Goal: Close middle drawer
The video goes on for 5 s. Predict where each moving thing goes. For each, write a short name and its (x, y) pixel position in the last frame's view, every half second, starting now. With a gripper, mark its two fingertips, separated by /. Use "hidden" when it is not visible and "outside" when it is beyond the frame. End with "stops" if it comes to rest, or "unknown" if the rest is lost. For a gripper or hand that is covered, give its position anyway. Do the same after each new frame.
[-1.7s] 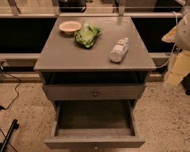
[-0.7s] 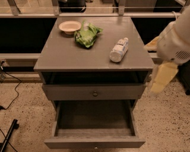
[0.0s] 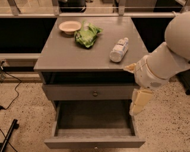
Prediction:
robot gripper: (124, 69)/(132, 114) (118, 85)/(128, 131) (117, 96)/(124, 142) (116, 104)/(119, 147) (111, 110)/(114, 148) (106, 116)/(109, 150) (104, 128)/(106, 147) (105, 141)/(105, 145) (107, 146)/(107, 148) (107, 148)/(107, 151) (105, 148)/(105, 151)

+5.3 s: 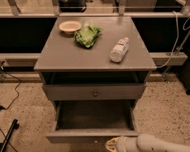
gray wooden drawer with knob: (95, 121) (95, 119) (95, 117) (95, 112) (95, 110) (95, 109) (95, 108) (95, 107) stops
robot gripper: (106, 144)/(106, 146) (105, 140)/(105, 142) (104, 136)/(104, 137) (105, 129)/(105, 131) (105, 125)/(105, 126) (106, 121)/(106, 123) (107, 119)/(107, 121) (108, 118)/(108, 120) (109, 118)/(109, 120) (109, 119)/(109, 121) (110, 119)/(110, 120)

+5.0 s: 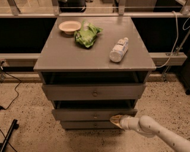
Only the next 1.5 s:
robot gripper: (110, 119)/(110, 120) (114, 116)/(114, 118) (117, 114)/(117, 115) (119, 112)/(119, 113)

